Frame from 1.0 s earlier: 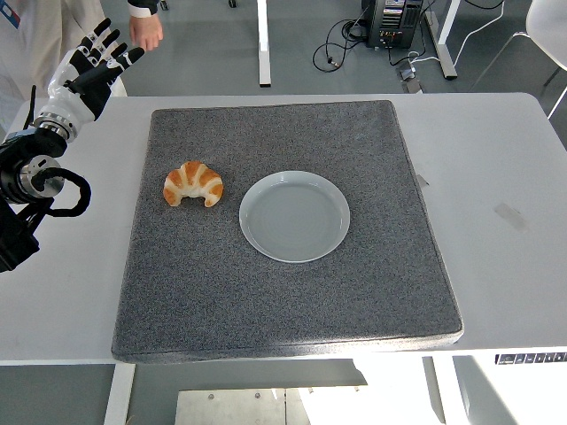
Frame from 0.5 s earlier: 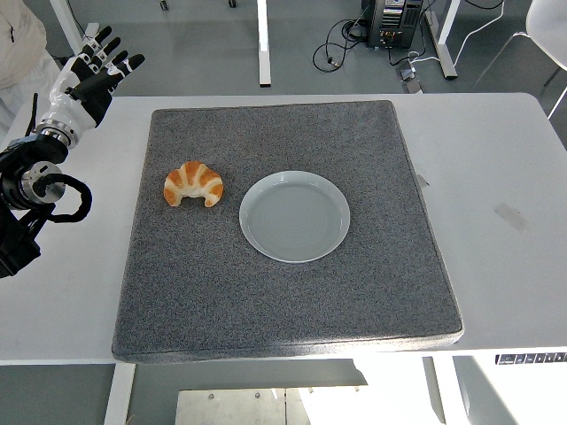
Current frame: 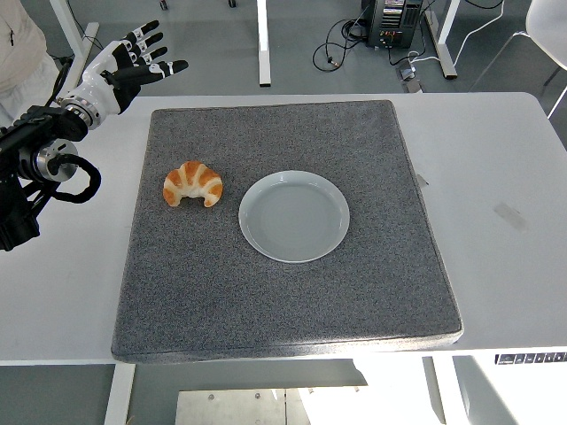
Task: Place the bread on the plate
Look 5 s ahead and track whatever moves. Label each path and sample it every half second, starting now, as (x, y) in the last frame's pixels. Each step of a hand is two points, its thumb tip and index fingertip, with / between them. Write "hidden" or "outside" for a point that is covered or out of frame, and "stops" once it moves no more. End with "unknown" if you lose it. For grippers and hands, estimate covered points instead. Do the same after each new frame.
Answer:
croissant bread: (192, 183) (192, 183) (192, 183) (192, 183) (192, 183) (192, 184) (195, 194) (193, 197) (195, 178) (206, 131) (225, 119)
black and white robot hand: (187, 64)/(167, 50) (206, 51)/(178, 41) (228, 123)/(216, 80) (222, 150)/(218, 101) (207, 177)/(210, 133) (199, 194)/(205, 157) (197, 193)/(206, 173) (197, 192)/(205, 179) (200, 172)/(209, 160) (209, 124)/(218, 111) (227, 110)/(235, 97)

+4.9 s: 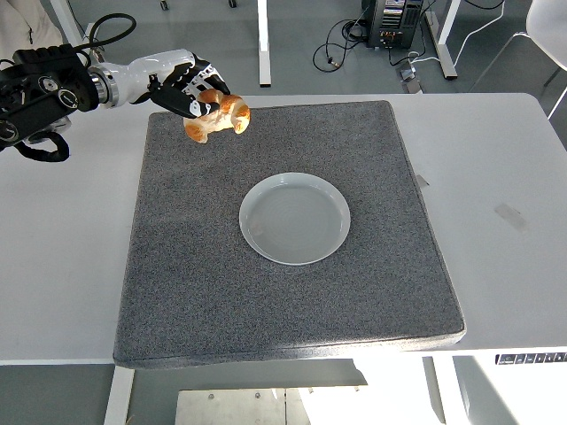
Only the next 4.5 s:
croissant bread: (216, 115) (252, 129) (294, 162) (306, 191) (302, 201) stops
black and white robot hand: (218, 106)/(226, 93) (255, 120)/(263, 108) (298, 154)/(305, 142) (309, 184)/(316, 172) (304, 194)/(312, 181) (304, 196)/(311, 178) (303, 196)/(306, 174) (308, 167)/(304, 140) (296, 95)/(281, 67) (246, 36)/(226, 21)

